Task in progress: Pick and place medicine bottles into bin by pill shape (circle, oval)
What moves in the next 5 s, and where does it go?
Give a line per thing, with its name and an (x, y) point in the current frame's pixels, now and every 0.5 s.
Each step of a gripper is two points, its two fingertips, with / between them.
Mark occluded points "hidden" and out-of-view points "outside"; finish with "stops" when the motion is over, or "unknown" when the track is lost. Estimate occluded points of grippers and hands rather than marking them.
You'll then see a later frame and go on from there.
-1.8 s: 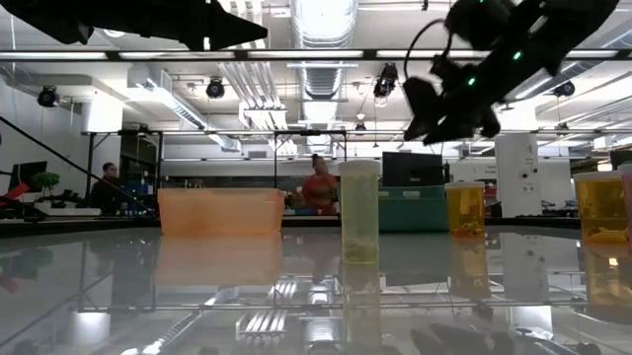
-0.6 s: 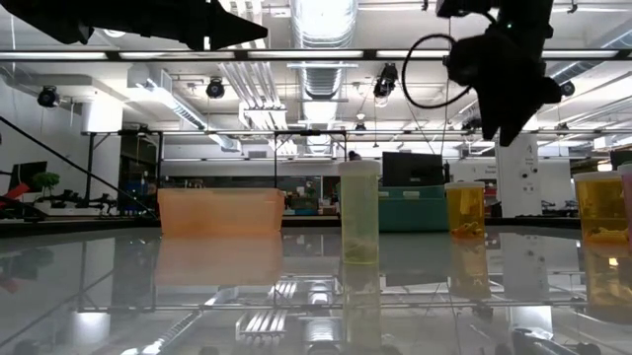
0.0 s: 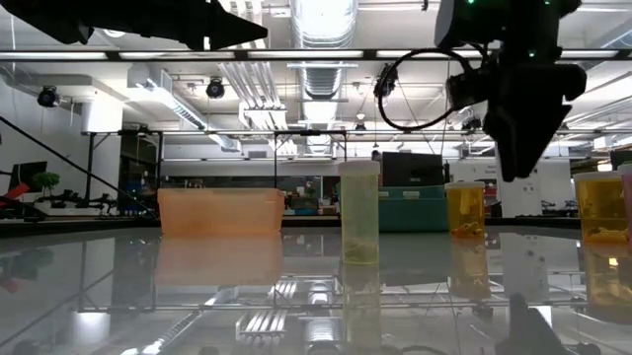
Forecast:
small amber pill bottle: (465, 209) (465, 209) (465, 209) (466, 210) (429, 183) (392, 157) (355, 130) (335, 136) (331, 134) stops
robot's left gripper: (261, 30)/(266, 33) (261, 30)/(266, 33) (261, 30)/(267, 30) (260, 22)/(267, 20) (260, 23)/(267, 20) (262, 34)/(267, 26) (275, 55)/(279, 44) (301, 74)/(305, 63) (309, 87)/(317, 75) (316, 105)/(327, 95) (326, 114)/(339, 106)
robot's right gripper: (520, 175)/(507, 180) (501, 208)/(491, 209) (472, 214)/(463, 212) (471, 214)/(463, 213) (470, 213)/(465, 213) (411, 148)/(409, 151) (356, 137)/(356, 138) (328, 140)/(330, 142) stops

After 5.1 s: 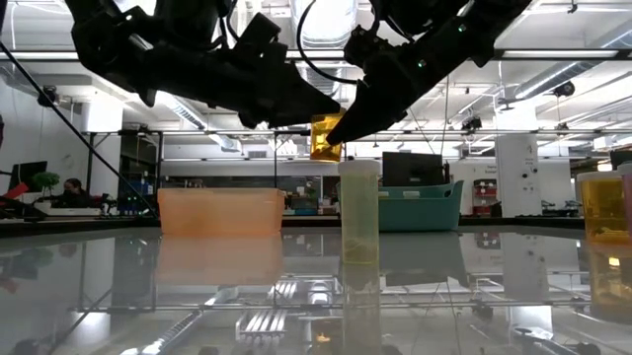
small amber pill bottle: (327, 133) (327, 133) (308, 134) (268, 143) (247, 168) (243, 187) (241, 201) hidden hidden hidden hidden
robot's left gripper: (325, 117)/(337, 110) (326, 117)/(335, 113) (317, 121)/(328, 118) (256, 128)/(272, 126) (240, 157)/(257, 155) (237, 179)/(254, 179) (233, 185)/(254, 186) (235, 169)/(256, 171) (251, 122)/(265, 118) (250, 157)/(250, 157) (242, 187)/(242, 187)
robot's right gripper: (328, 139)/(330, 141) (328, 139)/(330, 141) (333, 138)/(337, 141) (360, 133)/(363, 137) stops

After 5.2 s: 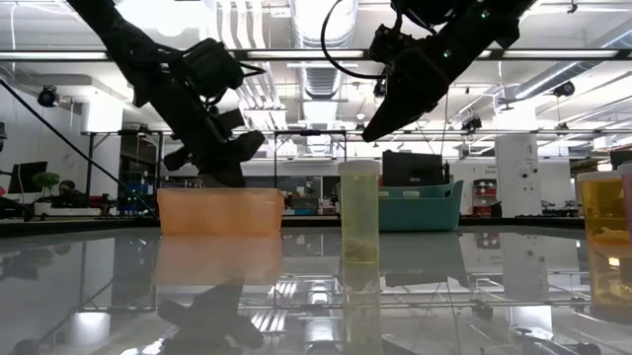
pale yellow pill bottle: (359, 212) (359, 212) (359, 212) (359, 212) (359, 212) (359, 212) (360, 212) (362, 200) (365, 169) (369, 138) (384, 143)
robot's left gripper: (242, 191)/(242, 191) (231, 189)/(231, 189) (242, 141)/(242, 141) (272, 68)/(272, 68) (272, 62)/(272, 62) (269, 47)/(269, 47) stops
robot's right gripper: (363, 136)/(365, 138) (363, 136)/(365, 138) (364, 131)/(364, 135) (383, 58)/(371, 84) (398, 52)/(373, 88) (381, 168)/(362, 179) (365, 164)/(350, 174) (354, 172)/(347, 177) (354, 150)/(348, 153) (356, 102)/(357, 105) (391, 140)/(394, 139)

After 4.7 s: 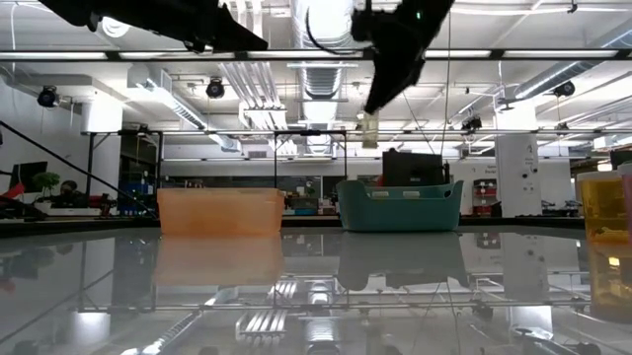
pale yellow pill bottle: (370, 125) (393, 155) (416, 184) hidden hidden hidden hidden hidden hidden hidden hidden
robot's right gripper: (368, 112)/(370, 113) (397, 149)/(400, 148) (417, 176)/(420, 174) (420, 187)/(423, 184) (418, 189)/(423, 186) (414, 182)/(420, 178) (407, 122)/(413, 123) (426, 61)/(431, 74) (478, 14)/(484, 38) outside outside

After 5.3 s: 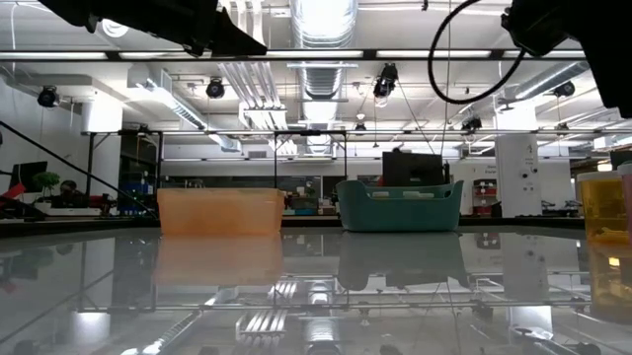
pink pill bottle: (630, 205) (630, 205) (630, 205) (630, 205) (630, 205) (630, 206) (616, 193) (551, 166) (463, 138) (439, 141) (434, 153)
robot's right gripper: (630, 96)/outside (630, 89)/outside outside outside outside outside outside (538, 140)/(547, 147) (454, 123)/(460, 128) (434, 128)/(438, 131) (430, 145)/(433, 145)

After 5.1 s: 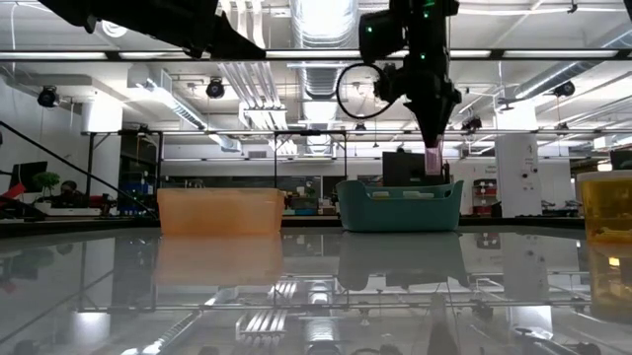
pink pill bottle: (433, 156) (433, 176) (432, 191) hidden hidden hidden hidden hidden hidden hidden hidden
large amber pill bottle: (607, 207) (607, 207) (607, 207) (607, 207) (607, 207) (607, 207) (607, 207) (607, 207) (607, 207) (551, 208) (547, 208)
robot's right gripper: (430, 149)/(434, 149) (430, 167)/(433, 166) (427, 184)/(430, 182) (427, 187)/(431, 185) (426, 187)/(432, 185) (421, 154)/(428, 154) (439, 103)/(443, 109) (563, 111)/(563, 113) outside (581, 159)/(581, 159) (507, 117)/(507, 117)

